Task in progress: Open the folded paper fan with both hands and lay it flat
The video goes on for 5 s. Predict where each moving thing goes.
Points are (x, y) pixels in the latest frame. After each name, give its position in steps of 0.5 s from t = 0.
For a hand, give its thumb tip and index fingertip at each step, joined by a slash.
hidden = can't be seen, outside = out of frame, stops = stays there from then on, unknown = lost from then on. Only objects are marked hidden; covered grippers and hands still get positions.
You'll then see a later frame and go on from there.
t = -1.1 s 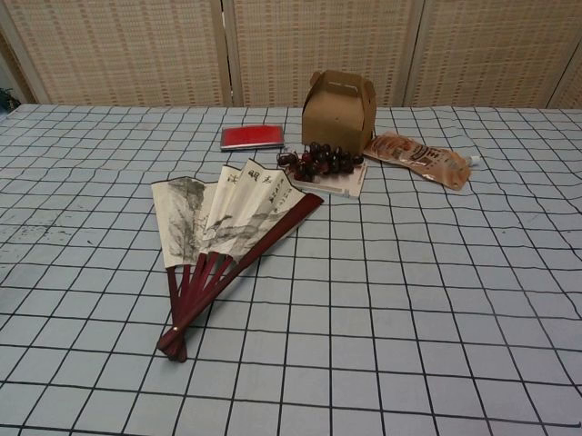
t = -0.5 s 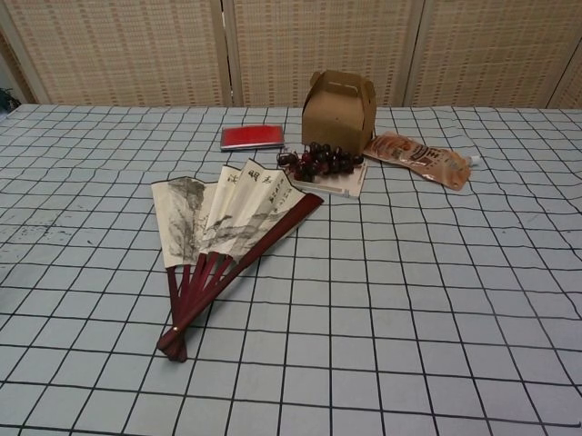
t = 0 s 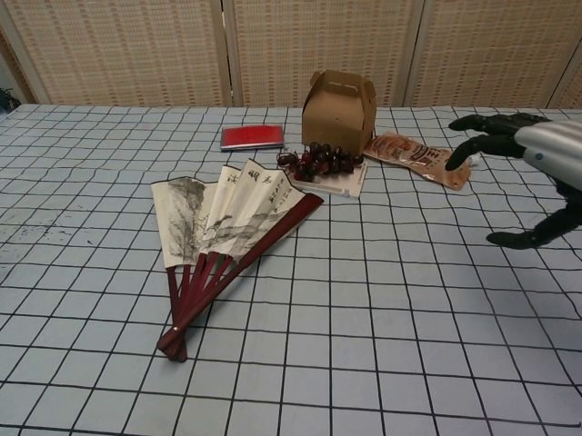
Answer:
paper folding fan: (224, 233) (224, 233) (224, 233) (222, 238) (216, 237) (177, 211) (141, 177) (118, 148) (108, 139) (130, 134) (158, 129)
left robot hand: outside outside outside outside outside outside outside (61, 227)/(65, 198) (65, 194)/(44, 178) (41, 170)/(21, 162) (21, 158)/(5, 151)
right robot hand: (487, 238)/(447, 168) (339, 235)/(317, 193) (287, 248)/(269, 215) (273, 257)/(264, 241) (261, 243)/(256, 232) (241, 197)/(237, 188) (214, 152)/(216, 143) (183, 118)/(191, 103) (170, 106)/(178, 89) (198, 86)/(206, 68) (243, 69)/(248, 51)

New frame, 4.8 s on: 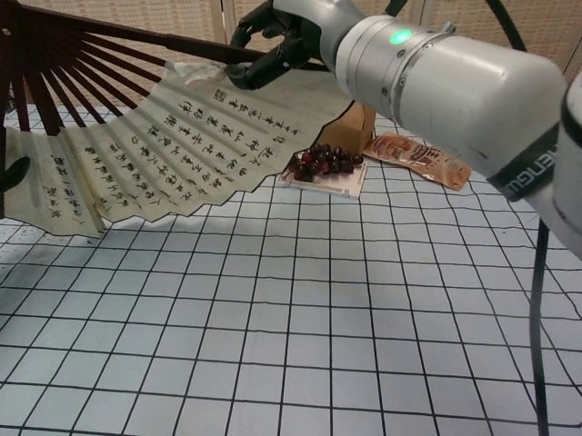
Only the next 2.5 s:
paper folding fan: (150, 133) (170, 124) (191, 145) (211, 197) (222, 247) (207, 239)
left robot hand: (26, 161)/(7, 156) (13, 155)/(2, 144) (16, 177)/(22, 159) (28, 224)/(38, 188) (29, 255)/(14, 212) outside
right robot hand: (227, 70)/(235, 50) (266, 67)/(268, 53) (307, 107)/(307, 97) (358, 180)/(345, 156) (423, 265)/(371, 183) (465, 277)/(403, 185)

